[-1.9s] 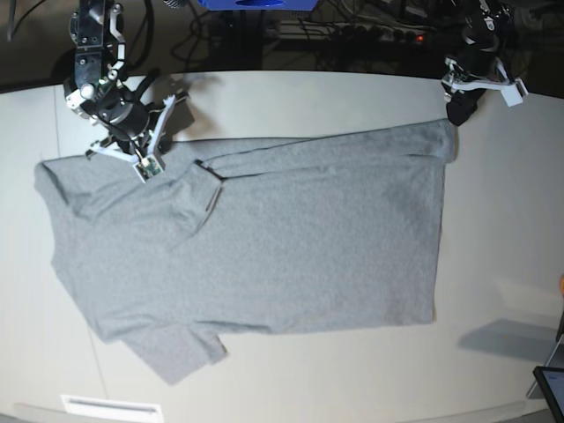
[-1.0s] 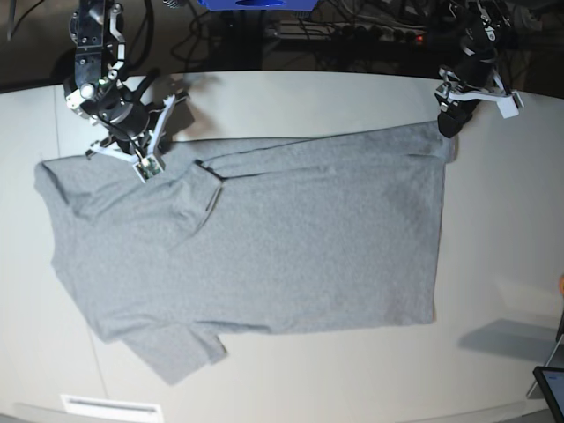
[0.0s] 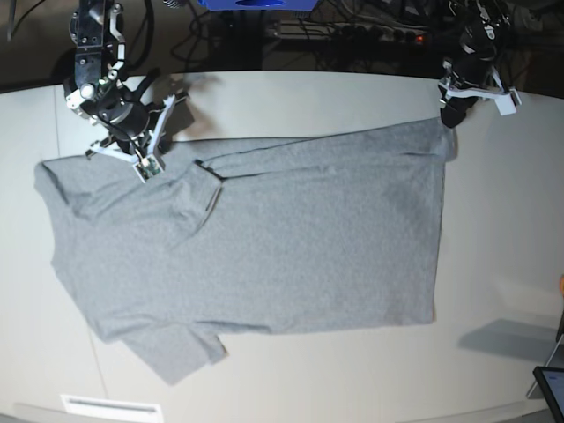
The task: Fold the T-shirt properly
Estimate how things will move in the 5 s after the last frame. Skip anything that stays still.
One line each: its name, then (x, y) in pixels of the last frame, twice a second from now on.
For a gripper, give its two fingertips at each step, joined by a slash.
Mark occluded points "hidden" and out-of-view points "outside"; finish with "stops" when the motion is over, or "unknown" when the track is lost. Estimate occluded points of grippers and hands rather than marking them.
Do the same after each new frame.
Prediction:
robot's left gripper: (444, 123)/(443, 123) (447, 154)/(446, 155) (453, 185)/(453, 186) (457, 205)/(457, 206) (451, 218)/(450, 219) (451, 216)/(450, 217) (464, 204)/(454, 213) (442, 184)/(427, 187) (443, 159)/(428, 162) (461, 146)/(445, 147) (464, 177)/(459, 176)
robot's right gripper: (158, 152)/(158, 152) (158, 152)/(158, 152) (158, 152)/(158, 152) (158, 152)/(158, 152) (159, 153)/(158, 153) (182, 160)/(168, 169) (198, 160)/(178, 174) (184, 166)/(164, 178) (170, 168)/(150, 180) (170, 167)/(150, 178) (171, 163)/(151, 174)

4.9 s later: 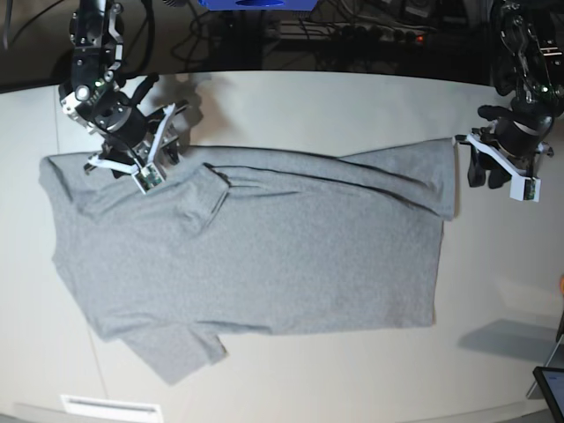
robot's left gripper: (484, 175)/(467, 173) (433, 171)/(433, 171) (432, 158)/(432, 158) (450, 155)/(450, 155) (452, 153)/(452, 153) (448, 151)/(448, 151) (459, 158)/(459, 158) (456, 156)/(456, 156) (454, 151)/(453, 151) stops
robot's right gripper: (170, 163)/(150, 174) (172, 162)/(151, 174) (171, 162)/(150, 173) (172, 161)/(152, 172) (166, 159)/(146, 169) (184, 157)/(164, 170) (212, 156)/(192, 171) (218, 156)/(199, 169) (227, 160)/(208, 173) (220, 165)/(218, 167) (215, 182)/(214, 183)

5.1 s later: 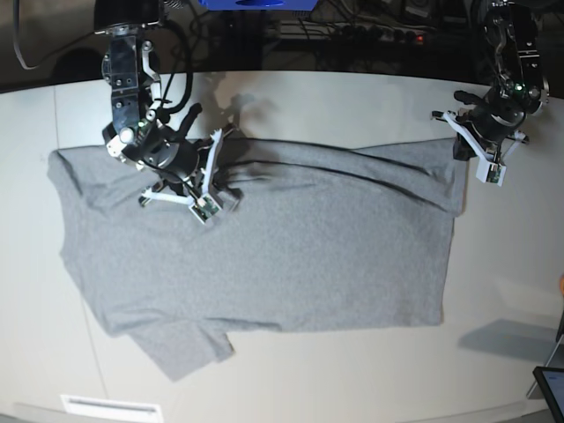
robot's left gripper: (453, 150)/(453, 149) (452, 145)/(452, 145) (453, 143)/(452, 143) (468, 151)/(468, 151) (449, 180)/(449, 180) (430, 172)/(429, 172) (431, 165)/(431, 165) (431, 162)/(431, 162) (433, 156)/(433, 156) (478, 163)/(477, 163) (437, 163)/(433, 162)
robot's right gripper: (214, 188)/(214, 189) (212, 218)/(211, 219) (212, 228)/(211, 229) (187, 234)/(187, 235) (234, 192)/(234, 192) (255, 183)/(255, 183) (260, 175)/(259, 175) (260, 189)/(259, 189) (260, 188)/(259, 188) (185, 245)/(184, 246) (92, 197)/(90, 198)

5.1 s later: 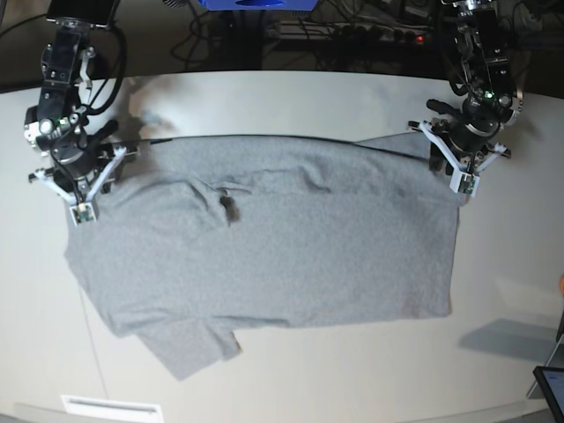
grey T-shirt: (259, 237) (259, 236) (263, 235) (264, 227) (264, 219) (264, 214) (264, 211) (264, 209) (263, 205) (260, 199) (258, 195)
robot's left gripper: (441, 164)/(429, 161) (445, 162)/(432, 161) (453, 156)/(441, 154) (457, 152)/(444, 149) (448, 139)/(436, 133) (460, 135)/(448, 128) (467, 134)/(455, 126) (470, 130)/(458, 122) (477, 125)/(465, 117) (476, 113)/(464, 105) (494, 127)/(482, 120)
robot's right gripper: (102, 192)/(89, 194) (120, 185)/(104, 188) (126, 175)/(110, 178) (135, 160)/(119, 163) (135, 139)/(119, 142) (135, 132)/(119, 135) (135, 127)/(118, 131) (135, 126)/(118, 130) (125, 124)/(109, 127) (119, 116)/(103, 119) (114, 119)/(98, 122)

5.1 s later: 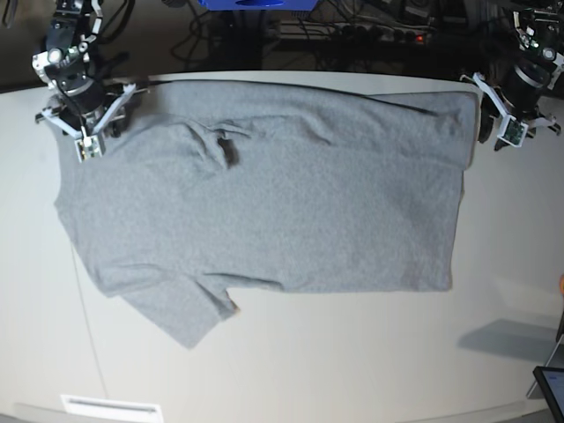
robot's left gripper: (493, 138)/(480, 131) (481, 189)/(468, 186) (499, 204)/(485, 201) (510, 196)/(496, 195) (520, 200)/(506, 199) (519, 199)/(506, 198) (519, 198)/(505, 196) (524, 209)/(510, 209) (507, 252)/(496, 256) (479, 267)/(451, 277) (459, 277)/(433, 290)
robot's right gripper: (113, 131)/(97, 135) (106, 207)/(89, 211) (107, 271)/(91, 276) (85, 265)/(54, 273) (109, 284)/(80, 285) (89, 277)/(63, 272) (113, 280)/(87, 275) (103, 273)/(97, 271) (102, 270)/(101, 270) (100, 269)/(100, 269) (96, 268)/(95, 268)

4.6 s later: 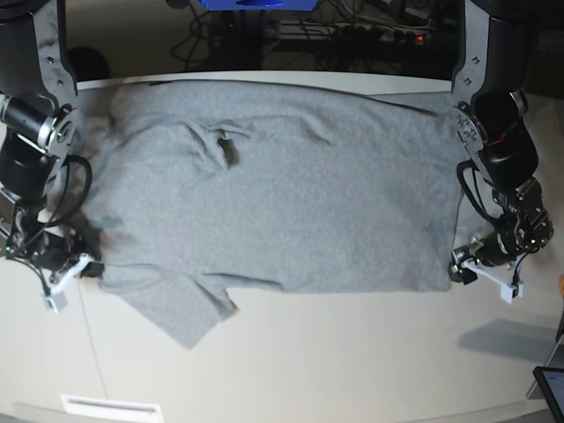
grey T-shirt: (257, 194) (257, 194) (257, 194) (256, 193) (256, 191) (257, 190) (256, 185) (255, 177) (253, 169) (253, 165) (253, 161)
robot's left gripper: (477, 265)/(450, 275) (452, 279)/(426, 292) (438, 279)/(415, 287) (426, 277)/(425, 277) (444, 270)/(443, 271) (452, 266)/(450, 266) (450, 255)/(448, 255) (451, 230)/(450, 230) (448, 206)/(446, 206) (449, 199)/(448, 199) (436, 187)/(434, 186)
robot's right gripper: (98, 269)/(97, 269) (96, 268)/(95, 268) (95, 268)/(95, 268) (96, 268)/(95, 268) (93, 272)/(92, 272) (86, 273)/(85, 273) (76, 269)/(75, 269) (71, 245)/(70, 246) (70, 240)/(69, 240) (71, 227)/(70, 227) (75, 216)/(74, 216)

